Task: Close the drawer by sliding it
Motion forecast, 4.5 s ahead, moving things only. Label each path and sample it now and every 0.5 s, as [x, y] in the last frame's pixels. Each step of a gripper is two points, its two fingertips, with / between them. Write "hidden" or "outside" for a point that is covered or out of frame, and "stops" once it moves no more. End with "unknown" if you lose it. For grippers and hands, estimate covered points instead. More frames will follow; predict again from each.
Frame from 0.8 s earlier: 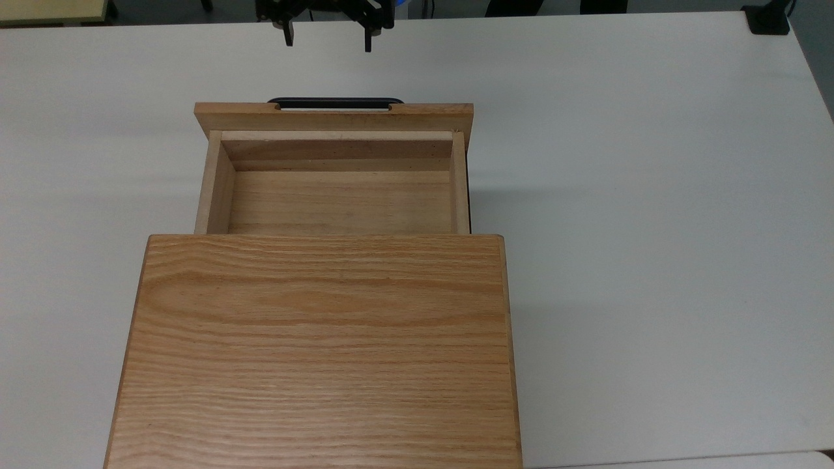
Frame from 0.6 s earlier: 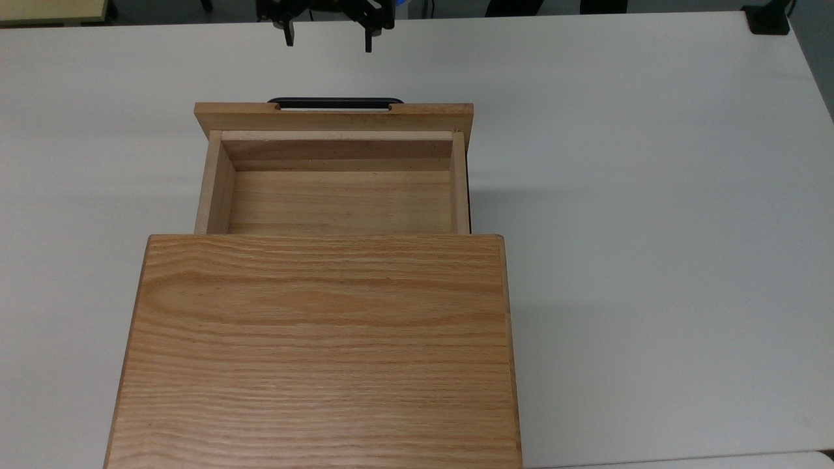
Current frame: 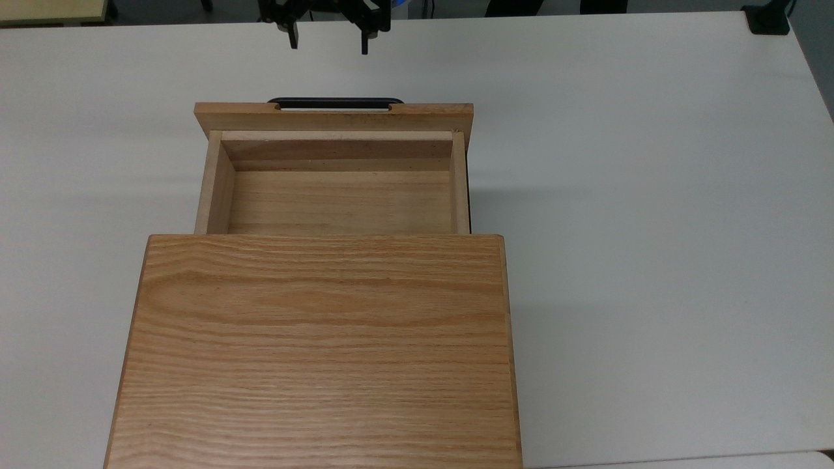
wooden drawer with black handle: [332, 221] [332, 221] [332, 229] [330, 254] [327, 299] [323, 347] [322, 363] stops
gripper: [301, 48]/[363, 53] [340, 89]/[343, 89] [343, 127]/[346, 127] [343, 155]/[345, 155] [341, 203]/[344, 203] [340, 256]/[343, 256] [340, 259]/[342, 259] [345, 194]/[346, 194] [316, 77]/[329, 78] [273, 39]/[342, 50]

